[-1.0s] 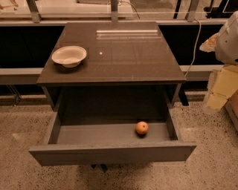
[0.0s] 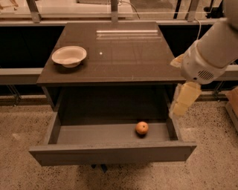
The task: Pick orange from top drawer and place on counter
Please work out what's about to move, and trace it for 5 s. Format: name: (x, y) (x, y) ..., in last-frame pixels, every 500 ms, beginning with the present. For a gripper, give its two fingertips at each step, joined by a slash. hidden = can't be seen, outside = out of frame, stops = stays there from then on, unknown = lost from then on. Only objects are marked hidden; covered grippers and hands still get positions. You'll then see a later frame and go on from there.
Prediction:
orange: (142, 128) (142, 128) (142, 128) (142, 128) (142, 128) (142, 128) (143, 124) (143, 118) (144, 112) (143, 88) (142, 64)
robot gripper: (173, 116)/(171, 63) (149, 116)/(149, 84) (138, 119)/(139, 96) (135, 125)/(136, 104) (133, 132)/(135, 112) (136, 137)/(138, 117) (138, 134)/(140, 115) (140, 127)/(141, 109) (141, 119)/(142, 104) (140, 95)/(140, 81) (139, 72)/(139, 57)

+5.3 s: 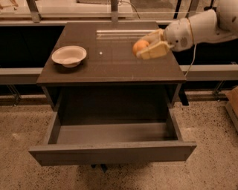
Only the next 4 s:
orange: (141, 49) (124, 33) (107, 30) (100, 40) (98, 49) (98, 54) (98, 59) (98, 58) (93, 57)
robot gripper: (138, 56)/(138, 42) (120, 39)/(120, 28) (102, 35)/(103, 26) (94, 45)/(97, 37) (92, 53)/(95, 45) (93, 58)/(95, 50) (93, 63)/(96, 55) (92, 65)/(96, 54) (89, 70)/(100, 52)

